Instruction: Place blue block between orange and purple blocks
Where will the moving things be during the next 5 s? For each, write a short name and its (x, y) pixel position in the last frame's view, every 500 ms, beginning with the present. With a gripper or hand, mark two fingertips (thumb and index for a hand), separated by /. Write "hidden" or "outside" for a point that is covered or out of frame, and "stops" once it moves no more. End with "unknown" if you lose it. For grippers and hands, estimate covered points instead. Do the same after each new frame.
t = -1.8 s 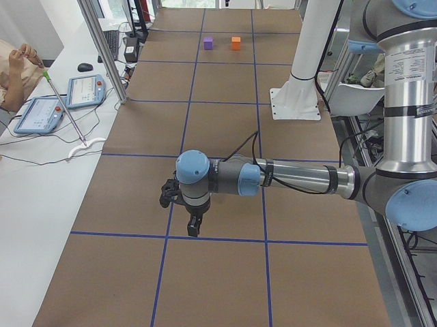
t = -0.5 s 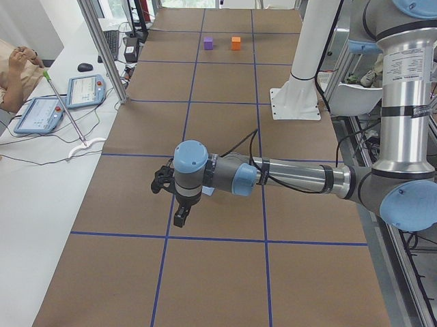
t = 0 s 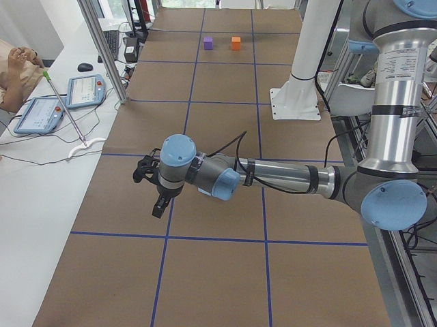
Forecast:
light blue block: (207, 186) (207, 186) (207, 186) (207, 186) (207, 186) (206, 171) (205, 150) (205, 130) (214, 111) (221, 96) (221, 98)
hand on the left: (24, 53)/(20, 48) (24, 53)/(21, 49) (24, 54)/(21, 49) (23, 50)/(20, 45) (21, 45)/(19, 39) (22, 45)/(19, 39) (22, 46)/(19, 41) (23, 47)/(20, 41) (23, 47)/(21, 41) (24, 47)/(21, 41) (22, 50)/(19, 44)
hand on the right: (25, 54)/(19, 49) (25, 54)/(19, 49) (25, 54)/(20, 49) (25, 52)/(20, 46) (26, 49)/(20, 42) (26, 49)/(20, 41) (26, 49)/(20, 42) (26, 50)/(21, 43) (27, 49)/(22, 42) (28, 49)/(23, 41) (25, 48)/(20, 41)
robot's left gripper: (160, 213)/(172, 192) (168, 197)/(181, 180) (187, 187)/(197, 171) (194, 187)/(203, 172) (199, 191)/(208, 176) (203, 193)/(212, 180) (204, 179)/(209, 170) (205, 129)/(209, 121) (218, 99)/(219, 93) (221, 101)/(222, 95) (220, 103)/(221, 95)

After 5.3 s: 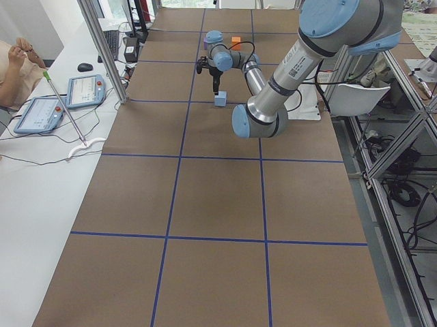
light blue block: (221, 99) (221, 99) (221, 99) (221, 99) (221, 99) (221, 99) (221, 99) (221, 99) (216, 85) (210, 62) (212, 48)
hand on the left: (21, 52)/(18, 46) (22, 52)/(20, 47) (23, 53)/(21, 48) (25, 54)/(22, 49) (25, 55)/(22, 50) (25, 56)/(22, 51) (25, 57)/(22, 52) (25, 57)/(21, 51) (25, 57)/(22, 51) (27, 58)/(23, 52) (29, 59)/(24, 53)
robot's left gripper: (217, 96)/(219, 86) (208, 93)/(212, 82) (189, 115)/(197, 103) (185, 138)/(193, 125) (181, 179)/(193, 162) (183, 210)/(198, 190) (185, 212)/(200, 193) (186, 213)/(201, 193) (186, 215)/(202, 195) (189, 221)/(204, 201) (198, 237)/(210, 215)
robot's right gripper: (216, 5)/outside (207, 8)/(206, 4) (204, 24)/(204, 21) (212, 50)/(212, 45) (219, 75)/(220, 67) (224, 94)/(224, 85) (223, 102)/(224, 92) (223, 104)/(224, 94) (218, 94)/(219, 88) (213, 66)/(213, 60) (213, 43)/(212, 38)

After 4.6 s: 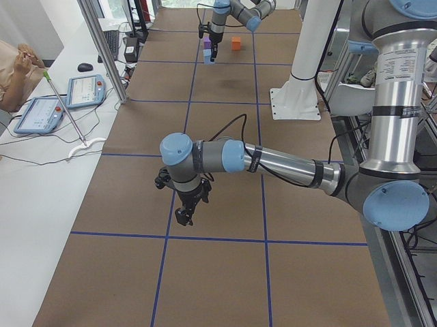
light blue block: (209, 57) (213, 46) (217, 35) (218, 37) (218, 41) (219, 43) stops
hand on the right: (23, 52)/(18, 46) (14, 40)/(10, 34) (5, 28)/(1, 22) (4, 27)/(0, 20) (4, 27)/(0, 20) (4, 27)/(0, 21) (5, 28)/(0, 22) (4, 27)/(0, 20) (4, 25)/(0, 18) (4, 23)/(0, 16) (14, 36)/(10, 31)
robot's left gripper: (191, 225)/(206, 204) (199, 238)/(210, 216) (199, 238)/(210, 216) (199, 238)/(210, 215) (198, 237)/(210, 215) (198, 237)/(209, 215) (198, 237)/(209, 215) (199, 238)/(210, 216) (199, 240)/(210, 217) (200, 242)/(211, 220) (200, 244)/(210, 221)
robot's right gripper: (212, 60)/(212, 54) (214, 40)/(213, 35) (221, 38)/(221, 34) (220, 41)/(221, 38) (221, 45)/(222, 41) (222, 48)/(223, 44) (222, 48)/(223, 42) (219, 36)/(219, 31) (221, 14)/(218, 7) (228, 5)/outside (227, 6)/outside

